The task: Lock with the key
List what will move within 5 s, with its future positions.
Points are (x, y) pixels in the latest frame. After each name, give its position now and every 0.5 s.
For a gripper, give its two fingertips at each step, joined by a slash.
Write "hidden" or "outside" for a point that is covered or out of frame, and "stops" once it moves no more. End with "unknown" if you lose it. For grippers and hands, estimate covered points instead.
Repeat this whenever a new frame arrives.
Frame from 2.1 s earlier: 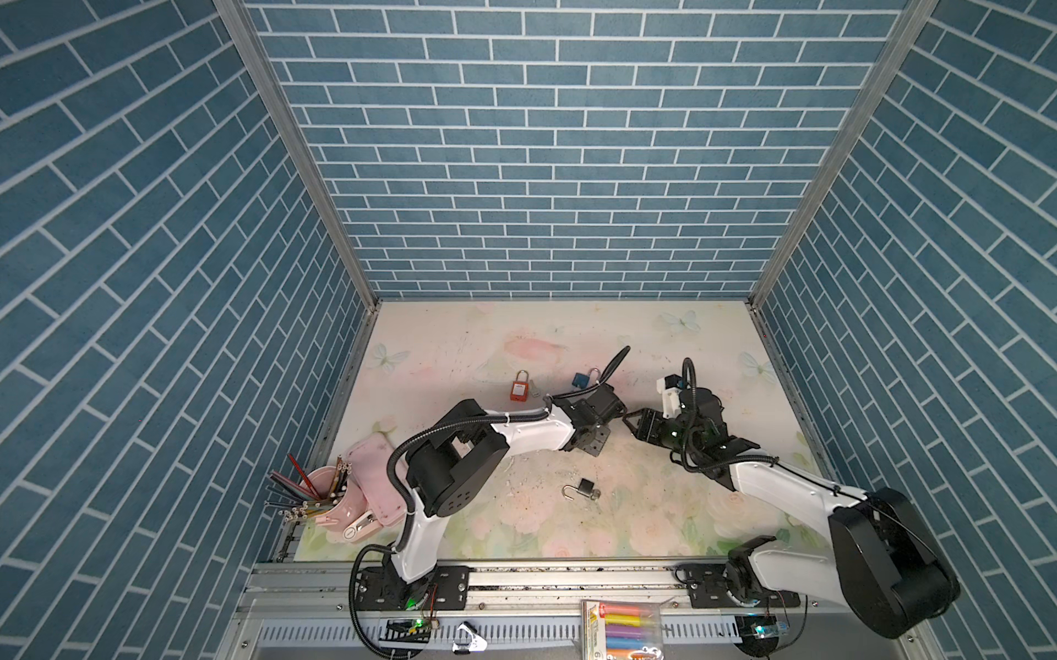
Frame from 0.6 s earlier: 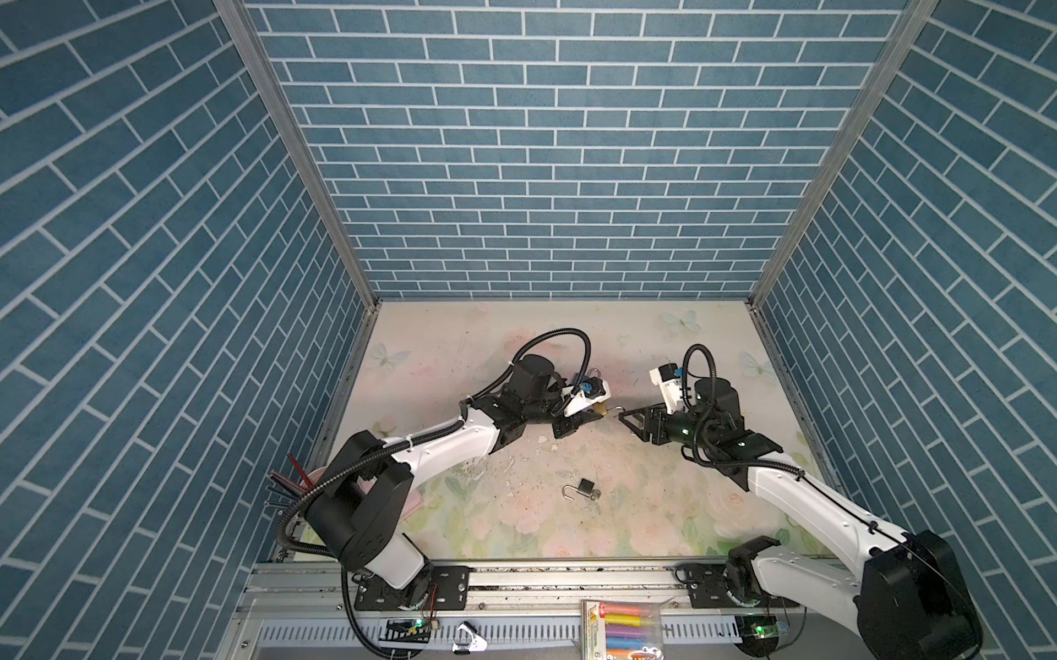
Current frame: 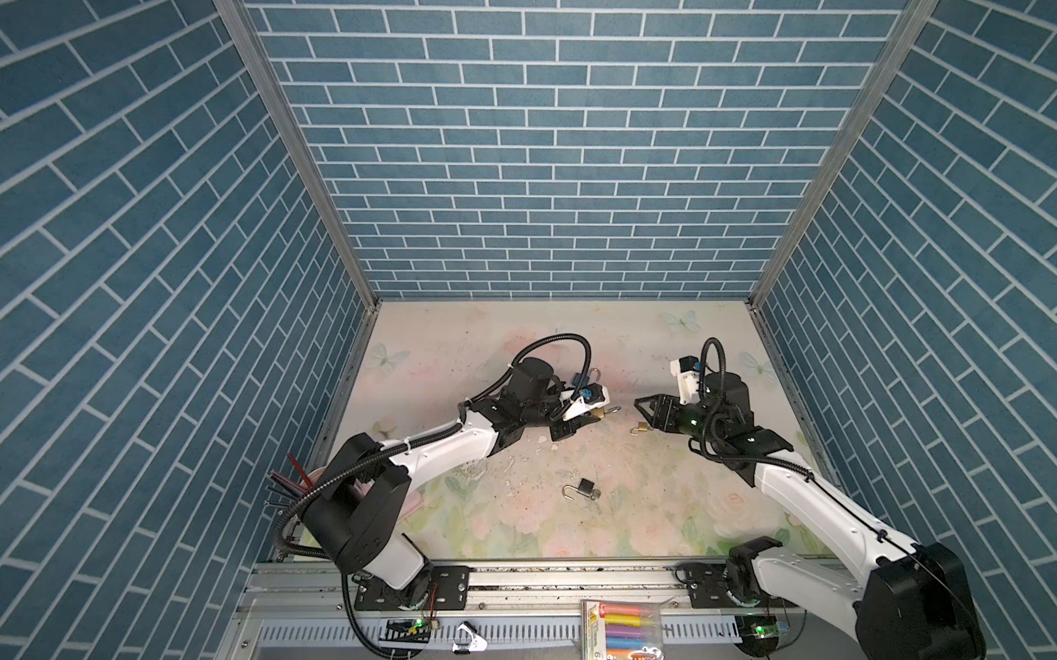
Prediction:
brass padlock: (604, 413) (601, 414) (600, 417) (600, 418) (601, 419) (600, 420) (598, 420) (596, 419) (596, 424) (598, 411) (580, 396)
small metal key: (616, 409) (613, 417) (611, 421) (612, 422) (613, 422) (610, 424) (606, 426) (601, 427) (596, 434) (603, 419) hidden
robot's left gripper: (595, 404)/(598, 419) (590, 407)/(593, 422) (590, 409)/(593, 424) (592, 412)/(594, 427) (593, 414)/(595, 430) (590, 418)/(592, 433) (589, 418)/(592, 433) (585, 421)/(588, 436) (584, 429)/(587, 444) (590, 414)/(595, 429) (596, 406)/(604, 420)
robot's right gripper: (636, 402)/(650, 404) (617, 419)/(625, 427) (609, 418)/(614, 424) (611, 419)/(612, 419) (610, 422)/(610, 422) (605, 427)/(606, 427) (602, 427)/(603, 427) (597, 430)/(598, 430) (592, 439)/(593, 439) (600, 421)/(600, 421) (628, 372)/(636, 368)

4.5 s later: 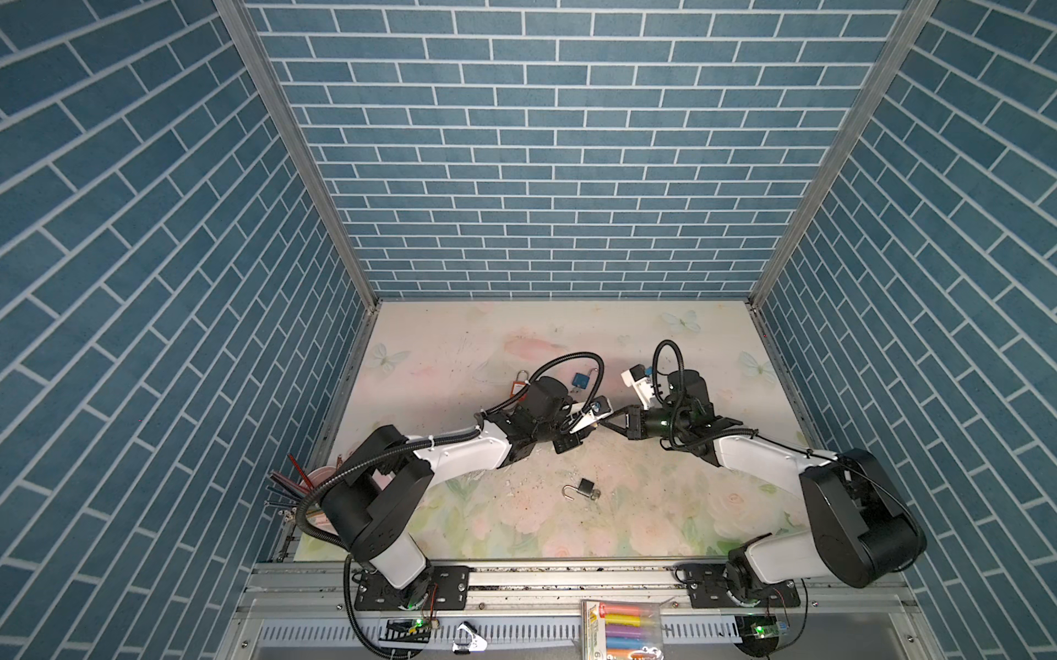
brass padlock: (598, 411) (580, 396) (562, 381) (553, 380) (553, 382) (552, 383) (552, 383) (518, 361) (512, 358) (532, 365) (541, 373)
small metal key: (603, 419) hidden hidden hidden (565, 388) (564, 388) (563, 388) (530, 368) (523, 367) hidden hidden
robot's left gripper: (590, 414)/(595, 429) (596, 406)/(604, 420) (570, 374)/(581, 374) (558, 386)/(562, 377) (558, 389)/(562, 380) (558, 389)/(562, 380) (557, 389)/(561, 379) (545, 387)/(549, 378) (505, 358)/(511, 349) (530, 367)/(541, 361) (538, 379)/(551, 377)
robot's right gripper: (600, 421)/(600, 421) (628, 372)/(636, 368) (616, 418)/(628, 408) (591, 397)/(601, 390) (570, 391)/(576, 387) (564, 390)/(567, 388) (565, 388)/(565, 388) (568, 407)/(568, 407) (560, 415)/(563, 413) (559, 382)/(564, 378) (553, 396)/(557, 393)

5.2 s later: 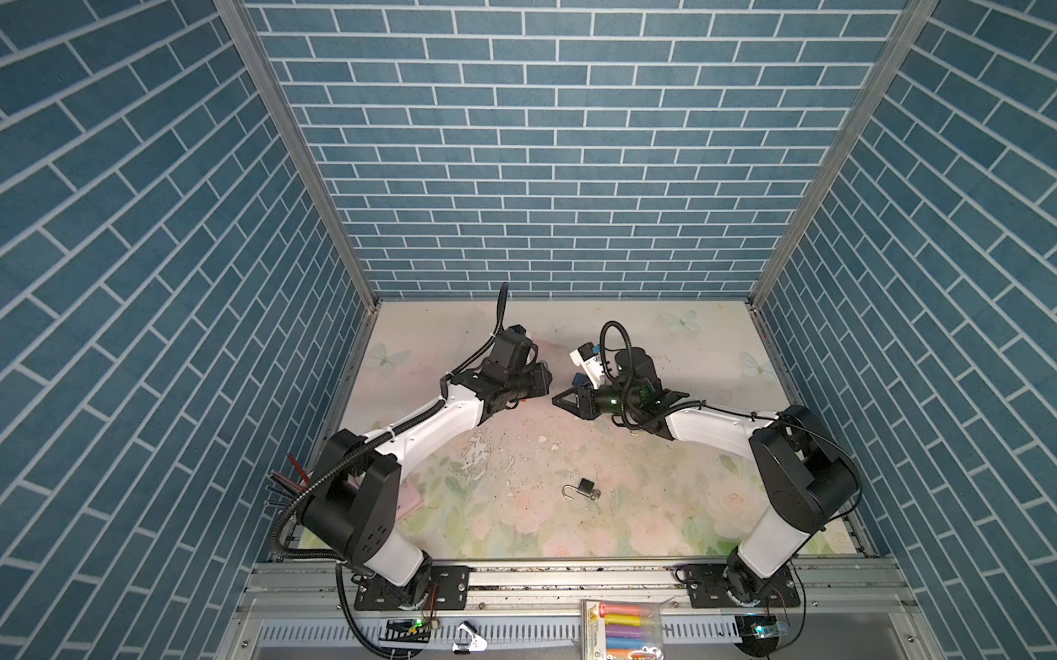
brass padlock: (543, 376) (543, 377) (543, 378) hidden hidden hidden hidden hidden hidden (514, 444) (514, 444)
small metal key: hidden (548, 393) (550, 391) (552, 389) (552, 394) (544, 426) (546, 412) (547, 413) (547, 418) (548, 421) (536, 425)
robot's left gripper: (537, 379)/(550, 377) (537, 379)/(550, 377) (538, 379)/(551, 378) (537, 378)/(551, 377) (535, 376)/(549, 374) (489, 334)/(501, 328) (504, 417)/(518, 415) (509, 452)/(523, 452) (503, 449)/(524, 448) (488, 408)/(524, 408) (445, 386)/(476, 376)
robot's right gripper: (553, 400)/(556, 398) (548, 395)/(551, 393) (547, 389)/(548, 389) (546, 388)/(546, 388) (545, 387)/(545, 387) (545, 437)/(545, 437) (551, 416)/(551, 416) (551, 419)/(551, 419) (550, 423)/(551, 423) (550, 423)/(550, 423) (537, 430)/(537, 430)

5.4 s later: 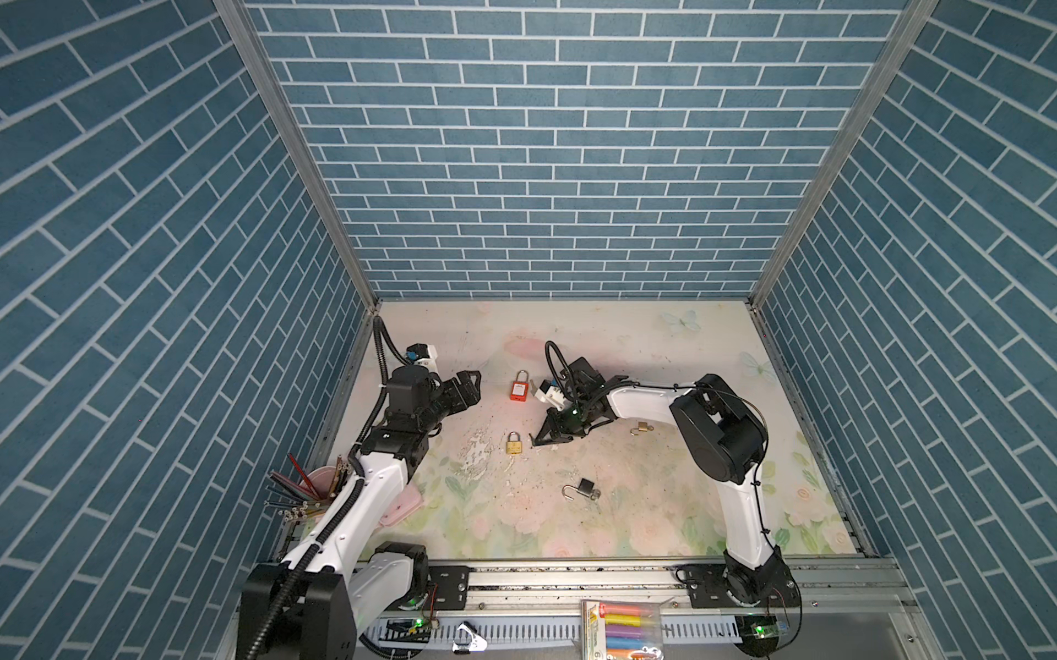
black padlock: (583, 488) (583, 488) (583, 488) (583, 488) (583, 488) (583, 488) (583, 488) (583, 488) (586, 472) (587, 454) (581, 434)
robot's left gripper: (450, 385)/(479, 374) (453, 388)/(482, 378) (455, 389)/(483, 378) (455, 390)/(484, 379) (455, 391)/(483, 380) (447, 386)/(474, 373) (485, 396)/(517, 392) (486, 418)/(519, 417) (483, 420)/(516, 418) (480, 416)/(513, 413) (482, 413)/(516, 407)
robot's right gripper: (536, 443)/(536, 443) (532, 441)/(533, 441) (530, 443)/(530, 443) (528, 443)/(531, 443) (526, 441)/(531, 441) (531, 412)/(542, 407) (572, 490)/(589, 474) (578, 493)/(592, 476) (578, 491)/(586, 480) (587, 448)/(598, 444) (582, 430)/(602, 426)

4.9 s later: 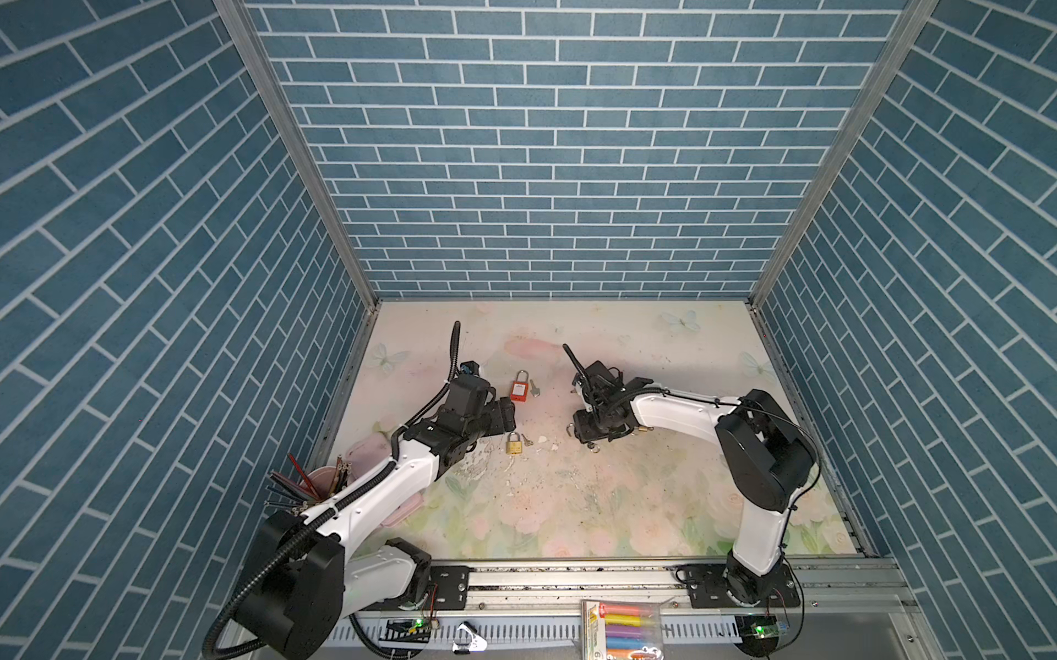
robot's left gripper: (480, 413)/(513, 407) (517, 427)/(547, 417) (554, 438)/(582, 423) (576, 443)/(602, 429) (576, 443)/(599, 432) (575, 442)/(596, 434) (578, 439)/(590, 435) (583, 430)/(596, 426) (572, 392)/(584, 401) (569, 424)/(573, 440) (573, 426)/(575, 442)
robot's right gripper: (577, 433)/(595, 429) (621, 420)/(645, 418) (639, 416)/(663, 415) (648, 420)/(672, 420) (659, 420)/(683, 421) (659, 418)/(684, 419) (660, 417)/(684, 418) (661, 409)/(687, 411) (663, 371)/(686, 375) (618, 391)/(634, 387) (586, 398)/(601, 390)

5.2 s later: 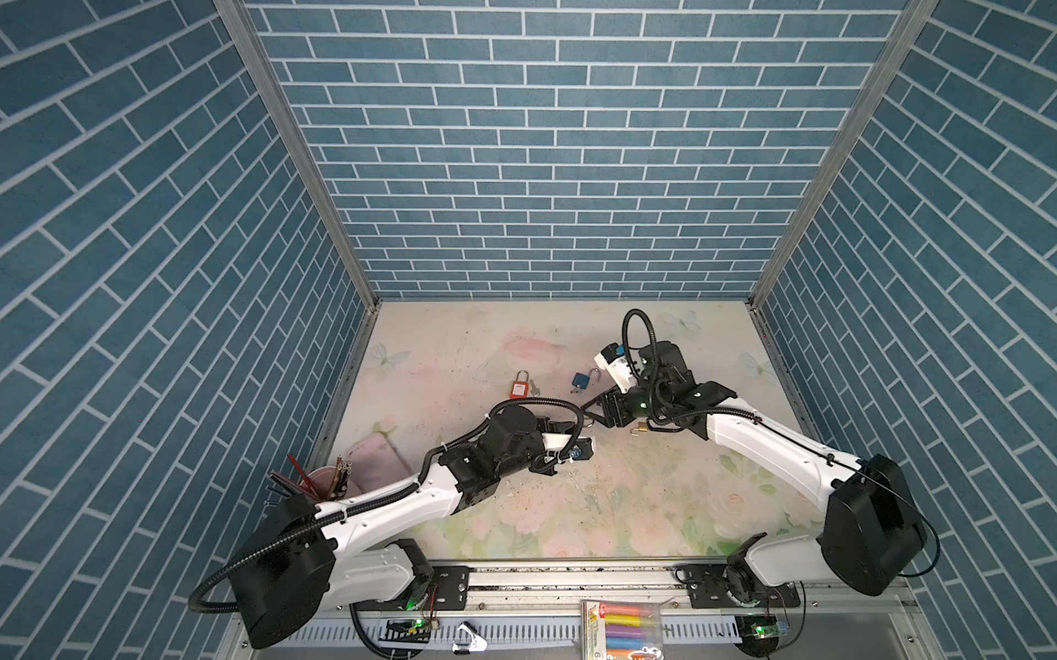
black padlock: (581, 446) (581, 443) (581, 442) (581, 442) (581, 441) (580, 434) (578, 432) (577, 430) (580, 429) (580, 422) (575, 393)
robot's left gripper: (573, 425)/(576, 441) (572, 422)/(574, 438) (574, 425)/(577, 441) (574, 426)/(577, 441) (572, 424)/(575, 440) (563, 416)/(567, 431) (562, 419)/(567, 434) (559, 422)/(565, 437) (563, 424)/(568, 438) (563, 417)/(569, 431) (568, 393)/(580, 404)
robot's right gripper: (582, 410)/(596, 402) (590, 427)/(604, 420) (595, 438)/(605, 427) (588, 433)/(593, 426) (587, 429)/(587, 428) (576, 421)/(577, 420) (572, 422)/(573, 422) (569, 425)/(569, 425) (570, 428)/(571, 428) (571, 419)/(571, 419) (597, 385)/(608, 376)

